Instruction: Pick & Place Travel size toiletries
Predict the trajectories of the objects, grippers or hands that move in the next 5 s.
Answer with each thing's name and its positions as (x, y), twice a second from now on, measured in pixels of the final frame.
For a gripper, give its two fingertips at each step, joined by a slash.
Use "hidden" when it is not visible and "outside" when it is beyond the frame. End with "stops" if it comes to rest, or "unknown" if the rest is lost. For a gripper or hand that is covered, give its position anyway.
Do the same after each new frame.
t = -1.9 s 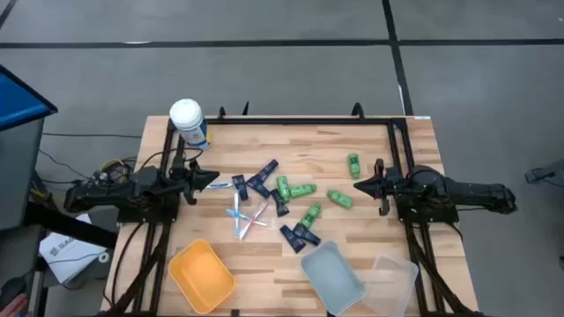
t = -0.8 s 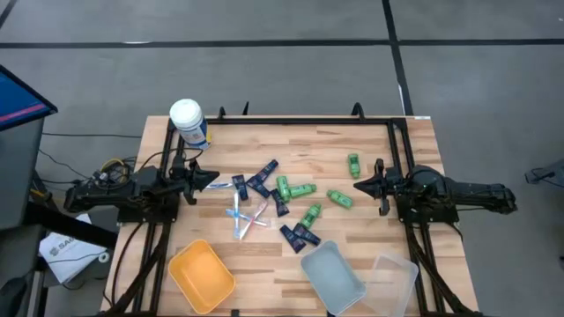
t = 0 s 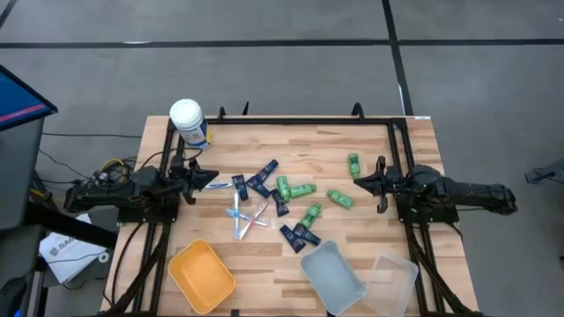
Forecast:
robot's left gripper: (219, 172)/(219, 172) (209, 163)/(209, 163) (204, 162)/(204, 162) (204, 162)/(204, 162) (204, 162)/(204, 162) (212, 165)/(212, 165) (216, 166)/(216, 166) stops
robot's right gripper: (354, 181)/(354, 181) (354, 177)/(354, 177) (363, 162)/(363, 161) (327, 169)/(331, 160) (300, 188)/(301, 175) (309, 197)/(307, 185) (309, 188)/(308, 180) (307, 185)/(307, 185) (309, 184)/(307, 175) (305, 186)/(302, 177) (305, 186)/(304, 182)

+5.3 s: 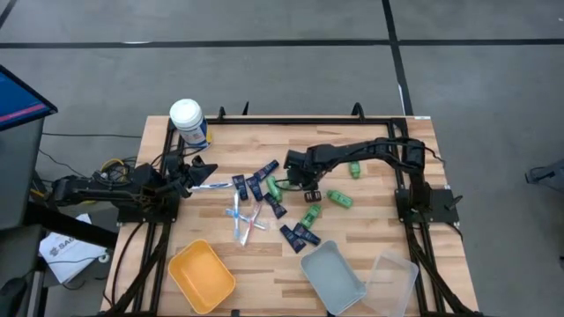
small green bottle: (292, 183) (290, 181) (289, 181) (288, 180) (282, 175) (269, 160) (263, 156) (260, 158) (258, 160) (258, 160) (255, 163)
robot's left gripper: (218, 166)/(218, 166) (218, 166)/(218, 166) (220, 166)/(217, 171) (222, 165)/(217, 172) (222, 165)/(217, 172) (225, 163)/(222, 170) (249, 156)/(251, 170) (258, 150)/(258, 166) (265, 151)/(263, 167) (264, 155)/(264, 164) (262, 156)/(261, 165)
robot's right gripper: (307, 187)/(306, 183) (299, 181)/(298, 169) (294, 183)/(290, 170) (298, 187)/(295, 175) (296, 182)/(295, 176) (273, 166)/(273, 157) (263, 163)/(263, 154) (261, 170)/(261, 160) (260, 170)/(260, 160) (260, 171)/(260, 160) (267, 167)/(266, 154)

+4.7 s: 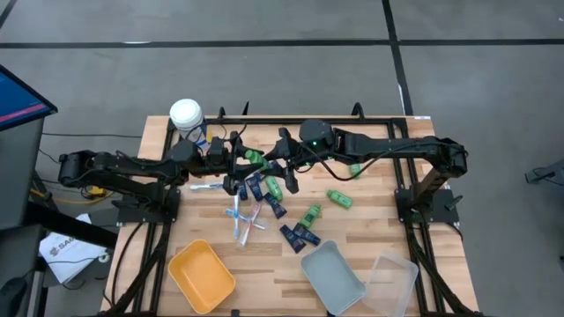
small green bottle: (258, 160) (252, 165) (215, 234) (197, 271) (203, 273) stops
small green bottle: (340, 199) (340, 199) (340, 199) (340, 199) (340, 199) (340, 199) (340, 199) (340, 199) (340, 199) (340, 199) (311, 182)
robot's left gripper: (264, 155)/(263, 165) (257, 157)/(256, 166) (223, 234)/(218, 240) (206, 270)/(204, 278) (205, 271)/(204, 281) (205, 269)/(203, 280) (223, 224)/(218, 232) (232, 210)/(228, 220) (233, 208)/(229, 219) (234, 204)/(231, 214) (245, 171)/(247, 184)
robot's right gripper: (260, 171)/(260, 160) (279, 168)/(277, 152) (298, 169)/(297, 155) (299, 170)/(297, 156) (300, 165)/(301, 151) (310, 178)/(315, 164) (342, 195)/(347, 182) (339, 204)/(344, 191) (344, 208)/(349, 196) (341, 204)/(343, 198) (312, 190)/(314, 182)

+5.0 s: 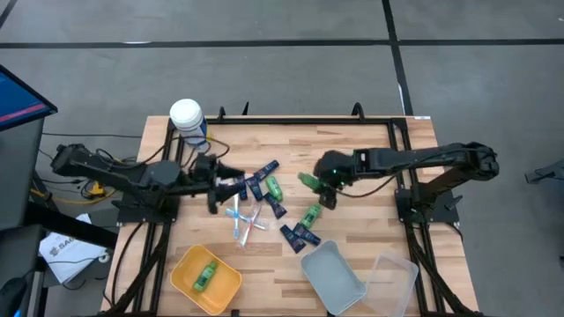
small green bottle: (311, 182) (293, 165) (285, 158) (285, 158) (285, 161) (280, 168) (276, 176) (263, 193) (215, 252) (195, 275) (192, 273)
robot's left gripper: (245, 171)/(247, 184) (265, 149)/(265, 163) (274, 147)/(272, 161) (284, 145)/(281, 160) (283, 148)/(281, 160) (282, 153)/(281, 158) (282, 155)/(281, 160) (261, 186)/(259, 191) (216, 252)/(214, 257) (214, 270)/(215, 275) (208, 265)/(210, 269)
robot's right gripper: (312, 190)/(314, 182) (288, 170)/(289, 160) (285, 169)/(286, 159) (285, 171)/(286, 160) (285, 173)/(286, 163) (285, 174)/(286, 163) (286, 175)/(286, 162) (308, 182)/(307, 165) stops

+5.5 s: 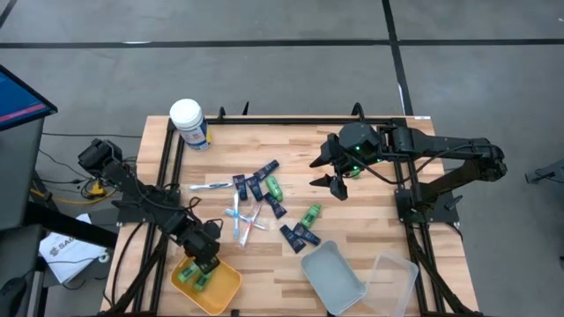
robot's left gripper: (202, 259)/(205, 263) (204, 256)/(208, 260) (201, 261)/(204, 265) (201, 261)/(206, 266) (202, 260)/(208, 266) (225, 222)/(226, 228) (262, 182)/(260, 197) (285, 175)/(281, 190) (287, 185)/(281, 198) (285, 188)/(279, 202) (284, 191)/(275, 203)
robot's right gripper: (310, 184)/(310, 168) (310, 184)/(310, 168) (310, 184)/(310, 168) (310, 184)/(310, 168) (310, 181)/(311, 165) (315, 176)/(318, 162) (315, 183)/(318, 169) (315, 185)/(318, 171) (315, 189)/(318, 175) stops

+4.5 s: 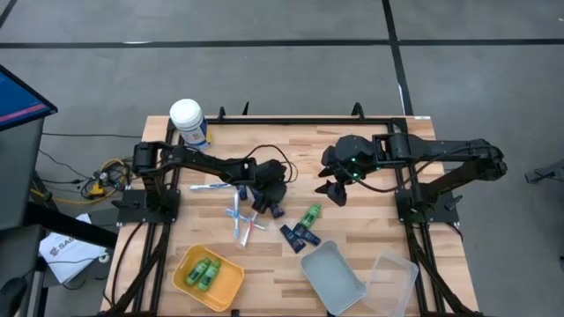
dark blue tube: (273, 206) (267, 207) (261, 208) stops
robot's left gripper: (285, 188)/(279, 202) (284, 191)/(275, 203) (283, 193)/(274, 205) (280, 196)/(276, 202) (280, 196)/(277, 200) (279, 194)/(277, 196) (283, 171)/(283, 173) (281, 171)/(278, 182) (279, 177)/(276, 187) (279, 175)/(275, 188) (272, 159)/(284, 166)

